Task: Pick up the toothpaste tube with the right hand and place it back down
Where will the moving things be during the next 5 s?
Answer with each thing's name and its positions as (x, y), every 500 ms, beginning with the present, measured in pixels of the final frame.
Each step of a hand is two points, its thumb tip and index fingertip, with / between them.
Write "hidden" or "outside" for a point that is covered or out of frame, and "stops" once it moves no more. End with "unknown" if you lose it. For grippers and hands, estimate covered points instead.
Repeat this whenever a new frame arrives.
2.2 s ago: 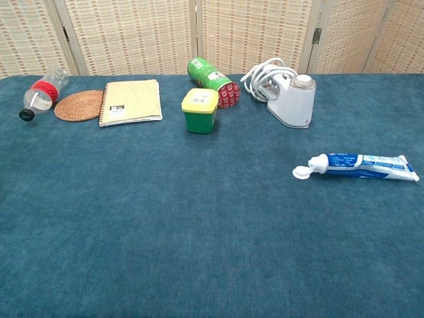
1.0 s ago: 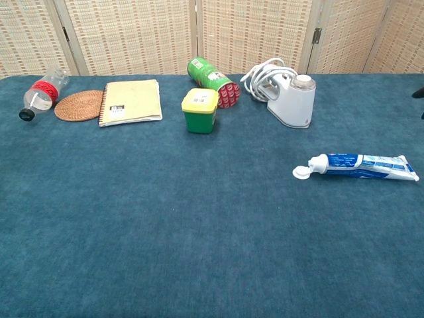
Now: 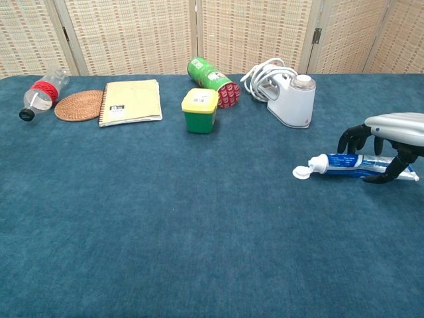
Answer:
blue and white toothpaste tube: (359, 166) (359, 166) (347, 164) (291, 153) (229, 152) (182, 146) (139, 126) (123, 119) (114, 124) (110, 119) (107, 108)
left robot hand: outside outside outside outside outside (0, 21)/(27, 46) (0, 4)/(55, 47) (3, 0)/(72, 47) (9, 0)/(81, 44) (8, 0)/(80, 46) (2, 0)/(76, 49)
right robot hand: (364, 180)/(339, 153) (360, 176)/(341, 156) (344, 171)/(330, 150) (294, 161)/(282, 136) (238, 163)/(227, 133) (193, 160)/(184, 127) (147, 142)/(143, 108) (127, 134)/(125, 103) (115, 137)/(115, 106) (111, 131)/(113, 100) (109, 120)/(111, 89)

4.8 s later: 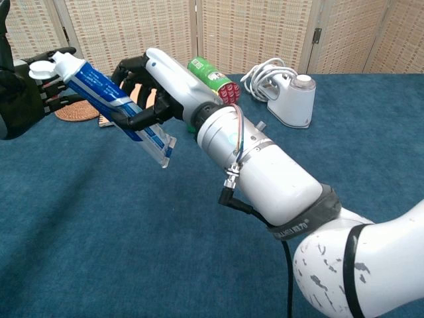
blue and white toothpaste tube: (108, 103) (105, 115) (102, 130) (103, 141) (104, 141) (108, 141) (111, 141) (111, 140) (112, 142) (126, 142) (158, 139)
left robot hand: (3, 0)/(76, 50) (1, 0)/(77, 48) (3, 0)/(79, 43) (16, 0)/(88, 35) (47, 0)/(105, 31) (73, 11)/(118, 37) (78, 20)/(119, 40) (89, 34)/(127, 45) (102, 49)/(133, 52) (90, 45)/(123, 51) (51, 20)/(93, 41)
right robot hand: (111, 116)/(113, 84) (107, 128)/(109, 97) (107, 145)/(108, 115) (107, 153)/(107, 123) (106, 154)/(106, 123) (108, 153)/(108, 122) (112, 151)/(112, 121) (111, 150)/(111, 121) (111, 152)/(110, 123) (124, 151)/(122, 123) (159, 146)/(154, 120)

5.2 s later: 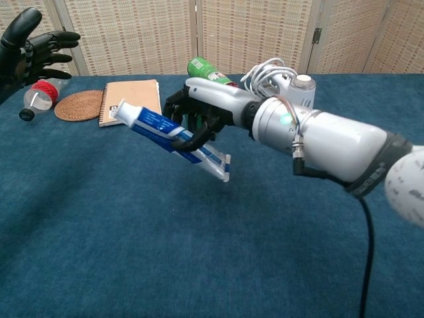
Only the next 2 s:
blue and white toothpaste tube: (172, 138) (233, 156) (252, 178) stops
left robot hand: (36, 11)/(80, 36) (29, 18)/(71, 45) (28, 23)/(68, 48) (33, 79)/(44, 52) outside
right robot hand: (172, 144)/(166, 119) (233, 158)/(213, 134) (266, 163)/(225, 126) (323, 117)/(286, 80) outside

